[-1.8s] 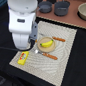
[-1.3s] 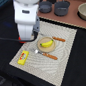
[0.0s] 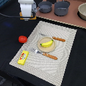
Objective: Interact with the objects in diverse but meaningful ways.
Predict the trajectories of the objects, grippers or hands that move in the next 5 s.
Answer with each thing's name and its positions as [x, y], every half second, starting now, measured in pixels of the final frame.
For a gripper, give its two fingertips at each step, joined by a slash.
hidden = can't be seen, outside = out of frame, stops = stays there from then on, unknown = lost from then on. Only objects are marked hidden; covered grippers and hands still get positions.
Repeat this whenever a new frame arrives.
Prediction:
toy bread loaf: [28, 16] [26, 19] [26, 22] [26, 24] [27, 26] [27, 27] stops
gripper: [27, 18]/[26, 12] [25, 20]/[24, 16] [25, 24]/[24, 19] [25, 26]/[25, 21] [26, 28]/[26, 23] [27, 27]/[28, 20] [30, 21]/[32, 15] [36, 20]/[38, 13] [41, 21]/[43, 14] [43, 24]/[46, 16] [44, 28]/[47, 20]

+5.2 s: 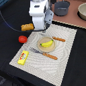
gripper: [44, 30]/[47, 21] [44, 31]/[46, 22] [45, 31]/[45, 22] [47, 34]/[48, 25] [49, 40]/[49, 30] [49, 46]/[49, 36] [47, 48]/[48, 38] [46, 50]/[46, 39] [46, 50]/[46, 39] [46, 50]/[47, 40] [46, 46]/[46, 43]

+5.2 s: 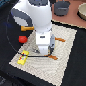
toy banana: hidden hidden [51, 29] [45, 21] [34, 29] [25, 37] [16, 45] [9, 51] [7, 53] stops
gripper: [47, 46]/[47, 44] [50, 42]/[50, 40] [50, 31]/[50, 28] [43, 23]/[43, 20] [33, 28]/[33, 26] [22, 37]/[23, 35] [12, 45]/[13, 42] [5, 52]/[6, 49] [4, 55]/[10, 46] [11, 54]/[18, 43] [16, 54]/[24, 43]

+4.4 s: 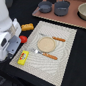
yellow butter box: [23, 58] [23, 58] [23, 58] [23, 58] [23, 58] [23, 58] [23, 58] [24, 58] [25, 59] [36, 49] [47, 36]
gripper: [10, 54]/[16, 43] [16, 54]/[23, 43] [13, 52]/[27, 45] [14, 47]/[28, 49] [18, 50]/[31, 52] [20, 52]/[33, 55] [20, 53]/[32, 56] [22, 54]/[29, 56] [24, 55]/[29, 56] [34, 46]/[40, 47] [46, 32]/[52, 32]

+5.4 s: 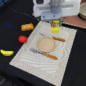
yellow butter box: [56, 26] [58, 25] [57, 26] [56, 28] [55, 30] stops
gripper: [53, 24]/[59, 24] [56, 22]/[61, 22] [55, 24]/[60, 23] [54, 25]/[58, 24] [52, 26]/[59, 25] [50, 26]/[60, 25] [45, 21]/[55, 20] [39, 22]/[50, 22] [34, 23]/[45, 23] [31, 23]/[41, 21] [29, 22]/[38, 19]

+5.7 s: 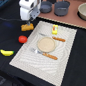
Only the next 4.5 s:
toy bread loaf: [27, 27] [27, 27] [27, 27] [27, 27] [27, 27] [27, 27] [27, 27] [27, 28] [27, 25] [26, 22]
gripper: [29, 23]/[34, 17] [31, 23]/[32, 17] [30, 24]/[30, 18] [29, 25]/[28, 18] [30, 25]/[28, 18] [29, 28]/[27, 21] [28, 30]/[26, 23] [27, 30]/[26, 24] [27, 29]/[27, 25] [26, 21]/[25, 17]

